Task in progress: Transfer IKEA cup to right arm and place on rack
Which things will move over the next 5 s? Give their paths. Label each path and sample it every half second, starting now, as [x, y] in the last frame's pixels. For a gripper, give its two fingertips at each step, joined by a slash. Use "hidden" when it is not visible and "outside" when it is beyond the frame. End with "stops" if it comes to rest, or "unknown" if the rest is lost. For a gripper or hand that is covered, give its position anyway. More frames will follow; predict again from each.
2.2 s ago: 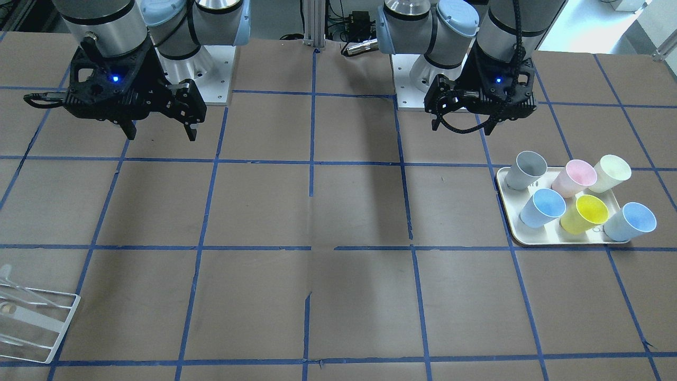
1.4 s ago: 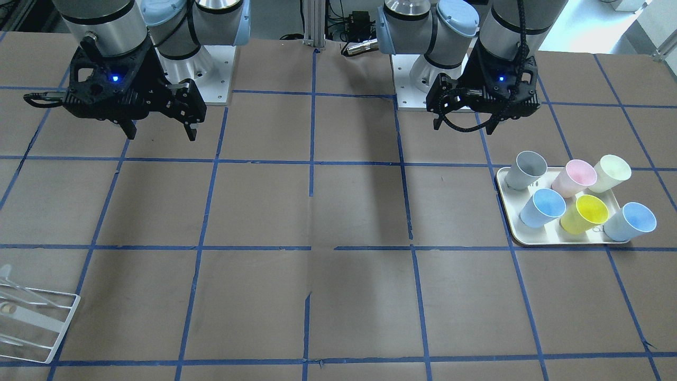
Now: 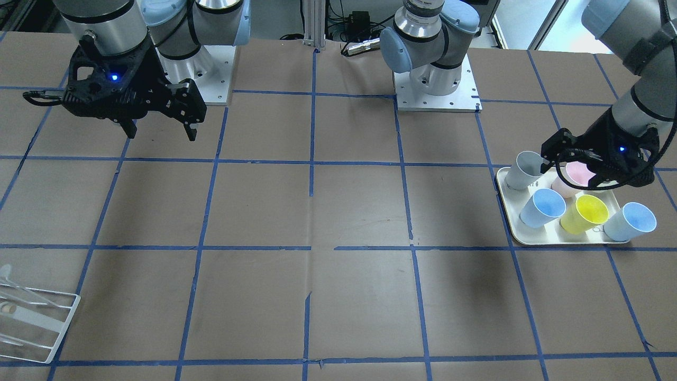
light blue cup: [543, 207] [543, 207] [543, 207] [542, 207] [541, 207] [541, 207] [541, 204] [504, 196] [436, 184] [382, 157] [330, 127]
robot's left gripper: [585, 186]/[542, 171] [601, 205]/[562, 188] [591, 213]/[559, 196] [578, 217]/[553, 202] [570, 219]/[548, 205] [564, 219]/[547, 208] [559, 214]/[558, 213] [547, 202]/[546, 202] [465, 190]/[464, 190] [372, 163]/[371, 163] [310, 120]/[310, 120]
robot's right gripper: [191, 137]/[137, 135] [191, 137]/[136, 134] [190, 136]/[136, 133] [187, 136]/[133, 133] [162, 140]/[107, 135] [98, 138]/[43, 129] [33, 136]/outside [31, 130]/[4, 118] [76, 103]/[73, 94] [99, 75]/[115, 62] [97, 55]/[126, 34]

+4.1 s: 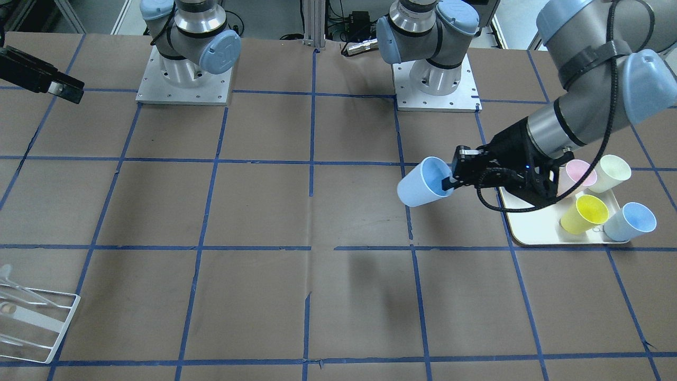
light blue cup: [425, 182] [374, 152] [322, 122] [270, 92] [254, 80] [250, 79] [249, 80] [249, 78] [249, 76] [234, 83] [208, 97]
robot's left gripper: [447, 187]/[446, 187] [361, 158]/[361, 157] [303, 113]/[302, 113] [284, 97]/[284, 96] [271, 88]/[271, 88] [267, 89]/[267, 89] [267, 90]/[267, 89] [267, 89]/[267, 89] [267, 89]/[267, 88] [267, 90]/[266, 87] [287, 103]/[286, 88]
robot's right gripper: [82, 98]/[82, 90] [100, 71]/[118, 57] [96, 53]/[127, 32] [114, 56]/[141, 27] [158, 81]/[174, 39] [199, 96]/[207, 49] [221, 92]/[227, 44] [236, 88]/[241, 42] [241, 87]/[244, 51] [235, 91]/[240, 56] [209, 103]/[215, 73]

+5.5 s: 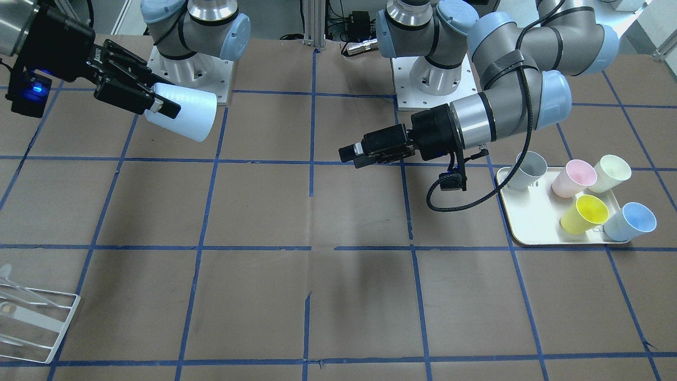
light blue cup: [183, 111] [110, 151] [39, 191] [26, 222] [14, 252] [11, 269] [17, 271] [23, 273] stops
robot's left gripper: [353, 163]/[340, 157] [414, 197]/[387, 199] [464, 188]/[425, 187] [484, 149]/[437, 147] [481, 120]/[434, 117] [466, 115]/[419, 109] stops
robot's right gripper: [178, 112]/[174, 93] [117, 138]/[98, 125] [52, 184]/[23, 170] [18, 228]/outside [15, 248]/outside [16, 262]/outside [20, 270]/outside [25, 258]/outside [66, 220]/[18, 208] [141, 185]/[90, 176] [182, 146]/[130, 141]

